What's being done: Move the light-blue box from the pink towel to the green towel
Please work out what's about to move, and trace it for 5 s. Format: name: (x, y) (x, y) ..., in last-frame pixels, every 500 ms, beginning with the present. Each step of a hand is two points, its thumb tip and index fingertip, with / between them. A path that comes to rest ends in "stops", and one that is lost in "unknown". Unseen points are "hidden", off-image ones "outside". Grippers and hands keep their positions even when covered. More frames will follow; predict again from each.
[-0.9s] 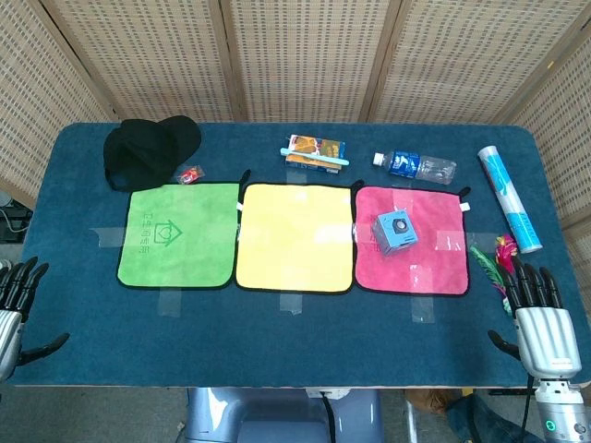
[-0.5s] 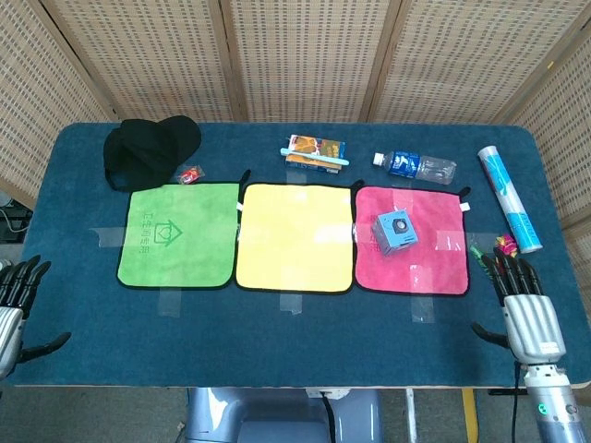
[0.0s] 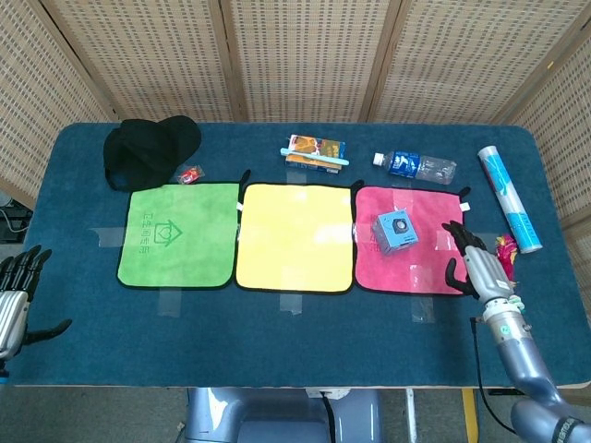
light-blue box: (394, 233) (393, 233) (372, 233) (350, 232) (328, 234) (306, 235) (280, 236) stops
left robot hand: (71, 320)/(51, 250) (74, 316)/(54, 246) (72, 315)/(52, 246) (70, 315)/(49, 245) (69, 315)/(48, 245) (68, 315)/(46, 245) (63, 313)/(40, 243) (67, 309)/(43, 238) (97, 282)/(84, 211) (178, 236)/(204, 199) (311, 218)/(315, 196)
right robot hand: (452, 258)/(442, 224) (417, 246)/(409, 219) (390, 246)/(385, 219) (366, 245)/(361, 217) (343, 245)/(338, 218) (321, 245)/(315, 219) (296, 244)/(290, 219) (304, 260)/(306, 196) (428, 274)/(409, 215) (477, 308)/(479, 244) (504, 300)/(519, 234)

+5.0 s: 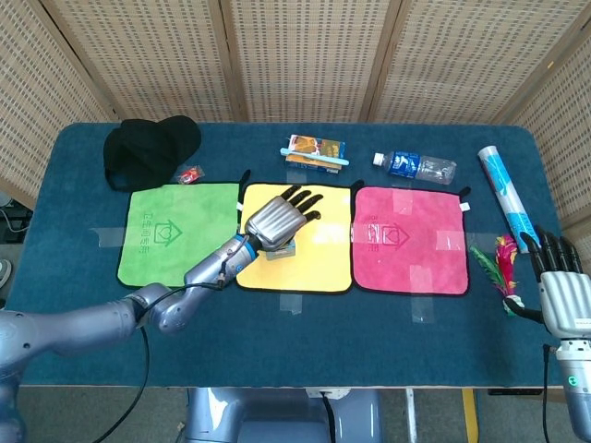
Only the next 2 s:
light-blue box: (277, 236) (276, 236) (258, 237) (225, 241) (188, 240)
left robot hand: (319, 217)/(322, 196) (306, 242)/(314, 228) (284, 252)/(294, 240) (250, 257)/(262, 241) (211, 252)/(224, 236)

